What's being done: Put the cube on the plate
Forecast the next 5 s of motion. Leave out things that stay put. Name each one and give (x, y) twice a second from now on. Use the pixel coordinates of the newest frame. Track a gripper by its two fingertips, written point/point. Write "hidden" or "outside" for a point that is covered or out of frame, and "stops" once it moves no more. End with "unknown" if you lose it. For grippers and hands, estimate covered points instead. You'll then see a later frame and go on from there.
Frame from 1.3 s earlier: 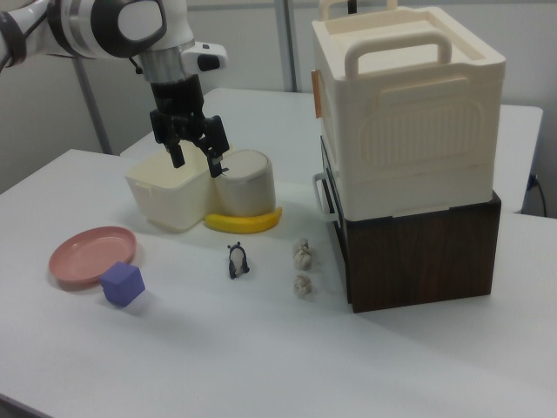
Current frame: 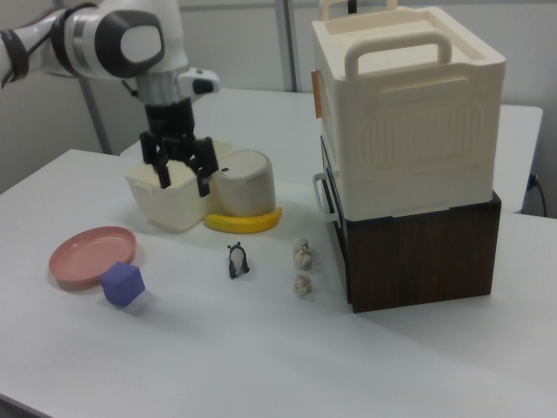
purple cube: (123, 284) (123, 284) (123, 284) (123, 284) (121, 284) (120, 284) (120, 284) (120, 285) (119, 274) (118, 257) (115, 244)
robot gripper: (165, 187)/(205, 195) (128, 211)/(164, 217) (115, 240)/(147, 243) (106, 269)/(135, 269) (106, 266)/(137, 268) (105, 263)/(139, 268) (107, 266)/(141, 272) (108, 271)/(138, 280) (102, 260)/(128, 271) (91, 240)/(114, 254) (89, 222)/(112, 237)

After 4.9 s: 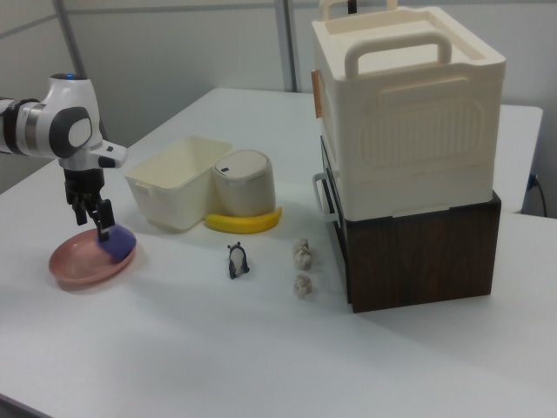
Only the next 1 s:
purple cube: (117, 243) (109, 247) (101, 251)
robot gripper: (82, 224)/(104, 240) (119, 212)/(149, 223) (157, 200)/(194, 205)

